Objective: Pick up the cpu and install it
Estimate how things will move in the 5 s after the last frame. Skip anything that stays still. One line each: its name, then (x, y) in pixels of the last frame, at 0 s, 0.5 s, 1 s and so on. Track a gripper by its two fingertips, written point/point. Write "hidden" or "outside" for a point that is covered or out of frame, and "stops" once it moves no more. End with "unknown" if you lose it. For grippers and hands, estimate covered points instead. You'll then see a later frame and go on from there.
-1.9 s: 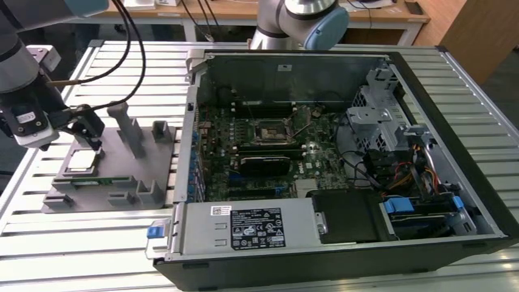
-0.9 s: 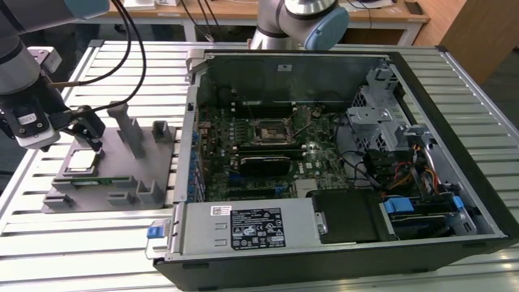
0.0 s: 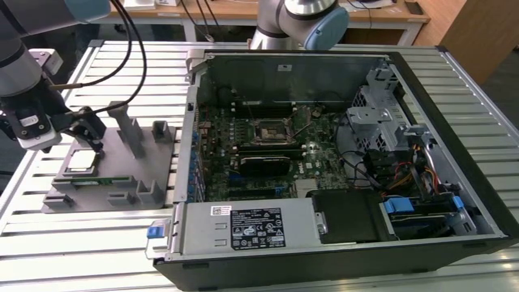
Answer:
gripper: (100, 152)/(55, 153) (101, 153)/(57, 155) (102, 155)/(58, 156) (103, 157)/(60, 158) (104, 157)/(60, 158) (104, 157)/(60, 158) (104, 158)/(61, 159) (102, 159)/(65, 160) (102, 159)/(65, 160) (100, 160)/(69, 161) (100, 161)/(70, 161)

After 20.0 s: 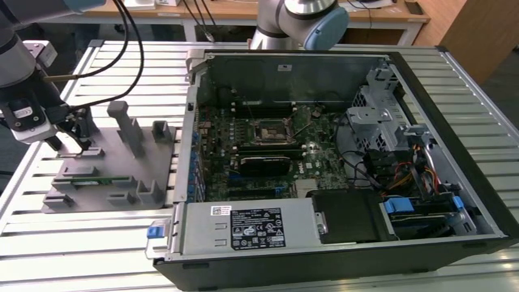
silver square CPU: (71, 145) (70, 145) (70, 144) (69, 144) (68, 143) (67, 141) (66, 140) (65, 139) (64, 137) stops
gripper: (88, 150)/(64, 150) (88, 149)/(64, 150) (88, 149)/(64, 149) (88, 148)/(64, 149) (87, 147)/(63, 148) (86, 146)/(62, 147) (85, 145)/(61, 145) (84, 143)/(59, 144) (83, 142)/(59, 143) stops

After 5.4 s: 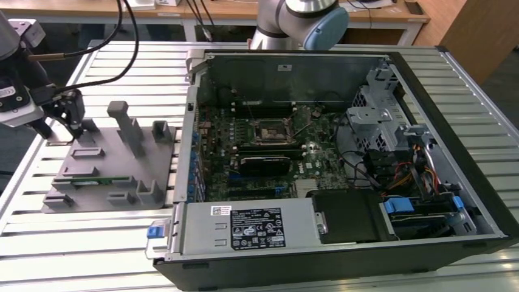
silver square CPU: (61, 133) (60, 132) (59, 131) (58, 130) (57, 128) (56, 127) (55, 126) (54, 125) (53, 123) stops
gripper: (80, 138)/(55, 139) (79, 137)/(54, 137) (78, 136)/(53, 136) (77, 134)/(52, 135) (77, 133)/(51, 133) (76, 132)/(50, 132) (75, 131)/(49, 131) (74, 129)/(48, 130) (73, 128)/(47, 128) stops

